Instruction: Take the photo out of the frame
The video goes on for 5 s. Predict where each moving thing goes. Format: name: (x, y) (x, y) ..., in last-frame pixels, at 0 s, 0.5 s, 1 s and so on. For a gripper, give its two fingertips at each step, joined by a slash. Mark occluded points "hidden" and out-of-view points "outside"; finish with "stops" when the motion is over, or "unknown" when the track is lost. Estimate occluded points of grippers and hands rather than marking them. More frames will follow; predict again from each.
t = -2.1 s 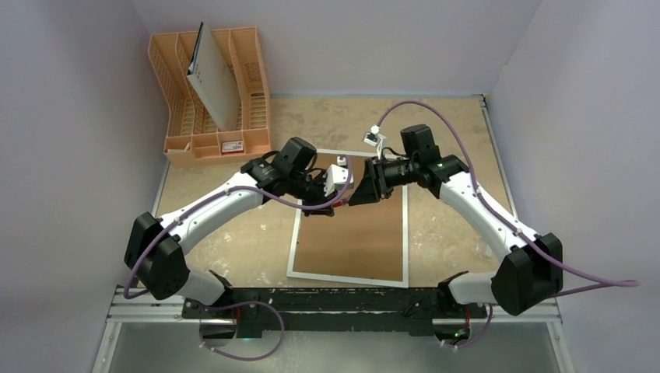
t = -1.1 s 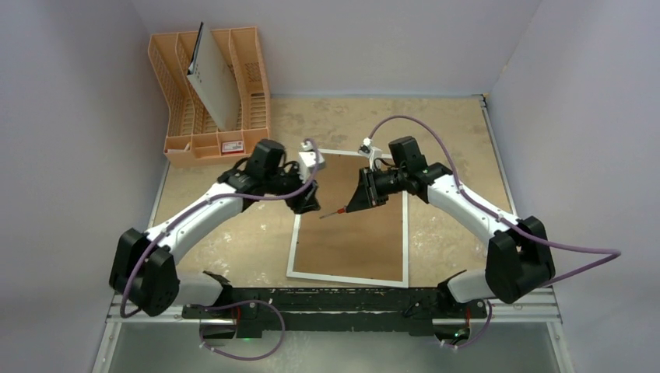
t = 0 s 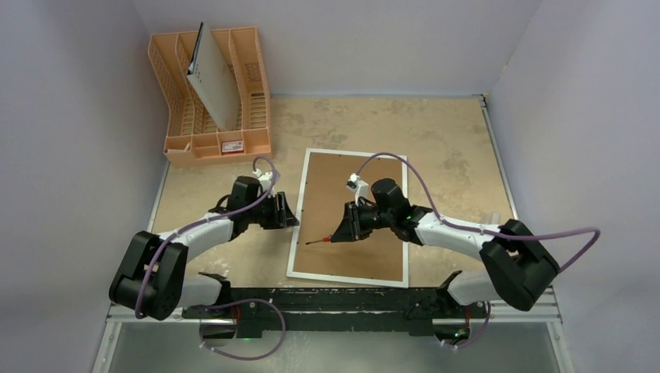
red-handled screwdriver: (327, 239) (323, 239) (321, 238) (320, 240) (321, 240) (321, 240) (319, 242) (316, 237) (309, 231) stops
robot's right gripper: (332, 238)/(334, 237) (327, 238)/(330, 237) (325, 238)/(327, 237) (324, 242)/(326, 241) (326, 243)/(328, 241) (324, 245)/(327, 244) (322, 246)/(325, 245) (317, 241)/(320, 240) (308, 235)/(312, 234) (296, 216)/(301, 215) (305, 224)/(309, 222)

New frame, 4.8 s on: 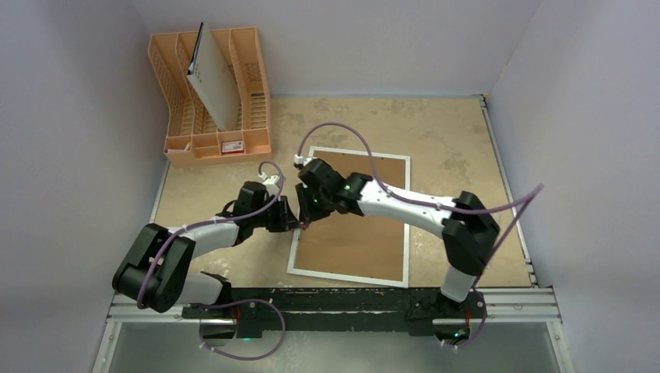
red-handled screwdriver: (305, 226) (308, 242) (318, 239) (319, 236) (317, 233) (306, 231) hidden (332, 213) (327, 205) stops
robot's right gripper: (301, 219)/(306, 217) (307, 234)/(311, 233) (320, 230)/(325, 230) (320, 228)/(324, 228) (317, 224)/(321, 224) (306, 227)/(311, 227) (296, 231)/(302, 230) (323, 209)/(329, 209) (332, 194)/(336, 196) (329, 200)/(333, 202) (331, 200)/(335, 201)

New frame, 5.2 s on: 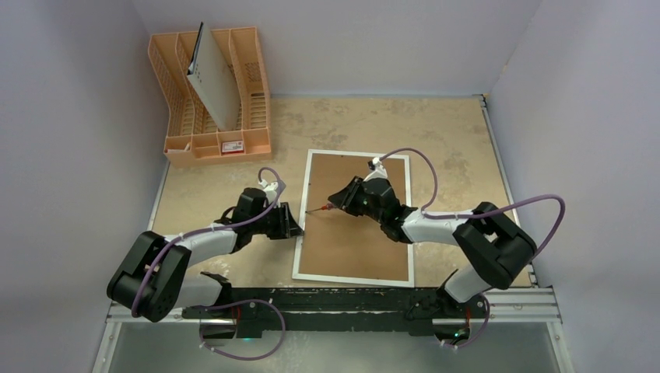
white picture frame with brown backing: (357, 215) (352, 207) (346, 199) (341, 198) stops
red-handled screwdriver: (327, 207) (325, 205) (321, 203) (316, 203) (314, 202) (313, 202) (311, 201) (311, 199) (306, 199) (297, 200) hidden
robot's left gripper: (298, 232)/(303, 232) (300, 232)/(304, 232) (301, 232)/(305, 232) (294, 228)/(303, 228) (279, 215)/(290, 213) (280, 207)/(288, 203) (285, 202)/(289, 200) stops
robot's right gripper: (330, 198)/(334, 199) (328, 194)/(331, 195) (324, 195)/(327, 197) (316, 194)/(320, 194) (314, 195)/(318, 195) (313, 195)/(317, 196) (312, 192)/(315, 193) (312, 191)/(316, 192) (304, 191)/(309, 191) (294, 193)/(299, 192) (284, 195)/(290, 193)

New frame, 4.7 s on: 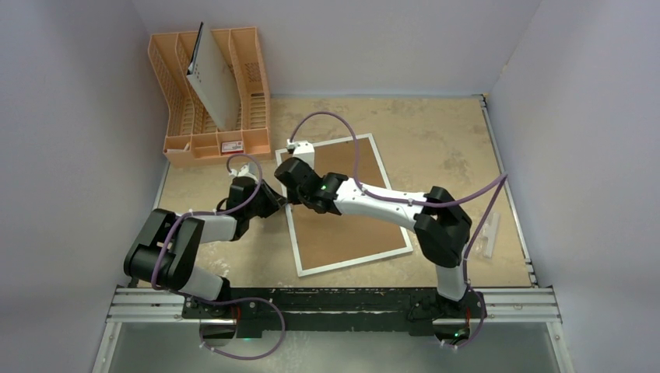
red-handled screwdriver: (292, 200) hidden (316, 199) (321, 192) (327, 185) (326, 184) (322, 181) (320, 177) stops
robot's left gripper: (286, 203)/(289, 201) (286, 203)/(289, 201) (293, 206)/(296, 205) (295, 207)/(297, 207) (295, 210)/(301, 209) (288, 182)/(294, 179) (284, 177)/(290, 173) stops
robot's right gripper: (289, 193)/(295, 192) (284, 196)/(289, 194) (309, 191)/(314, 191) (327, 187)/(331, 188) (330, 176)/(333, 178) (327, 173)/(330, 174) (324, 171)/(327, 172) (321, 168)/(324, 169) stops

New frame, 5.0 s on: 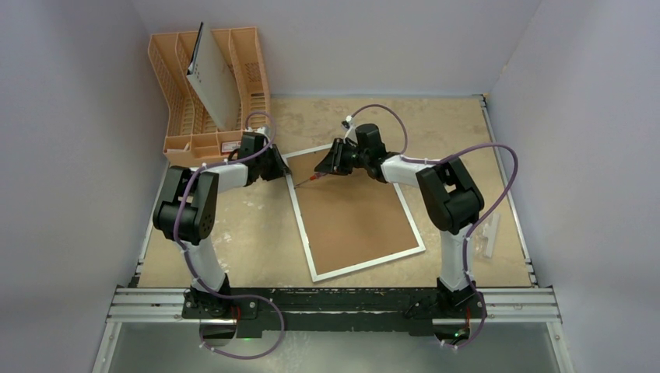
white picture frame with brown backing: (348, 203) (348, 203) (348, 203) (348, 203) (347, 204) (346, 208) (345, 213) (345, 220) (347, 226) stops
red-handled screwdriver: (316, 176) (316, 177) (316, 177) (315, 176) (315, 176) (315, 178) (315, 181) (313, 184) (313, 190) (326, 200) (327, 195)
robot's left gripper: (286, 174)/(290, 173) (286, 174)/(290, 173) (287, 174)/(291, 173) (287, 174)/(291, 173) (288, 175)/(291, 173) (290, 176)/(293, 174) (288, 182)/(291, 180) (289, 185)/(292, 183) (291, 188)/(295, 186) (293, 194)/(302, 192) (317, 199)/(323, 206)
robot's right gripper: (317, 170)/(320, 171) (317, 170)/(320, 172) (318, 169)/(321, 171) (316, 167)/(319, 168) (317, 167)/(320, 169) (319, 169)/(322, 171) (318, 172)/(321, 175) (313, 177)/(316, 179) (311, 178)/(314, 179) (323, 189)/(326, 190) (322, 181)/(325, 182)

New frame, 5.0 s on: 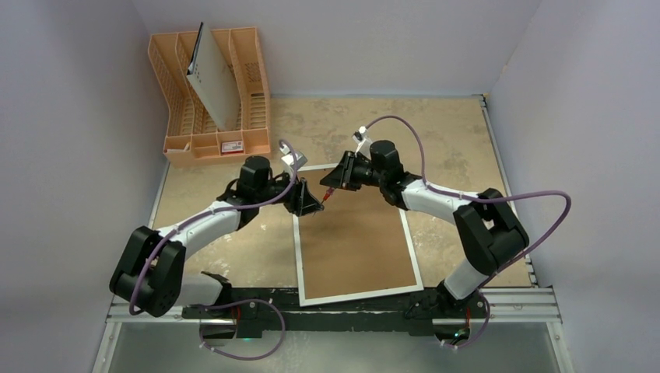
robot's left gripper: (317, 199)/(323, 206) (324, 205)/(326, 206) (315, 197)/(316, 198) (315, 196)/(315, 198) (313, 197)/(314, 198) (311, 190)/(315, 200) (283, 178)/(293, 183) (290, 187)/(299, 188) stops
robot's right gripper: (322, 181)/(324, 182) (319, 180)/(321, 180) (321, 181)/(331, 180) (323, 180)/(329, 179) (323, 189)/(325, 189) (324, 191)/(326, 190) (324, 196)/(327, 196) (321, 192)/(324, 192) (322, 195)/(325, 196) stops

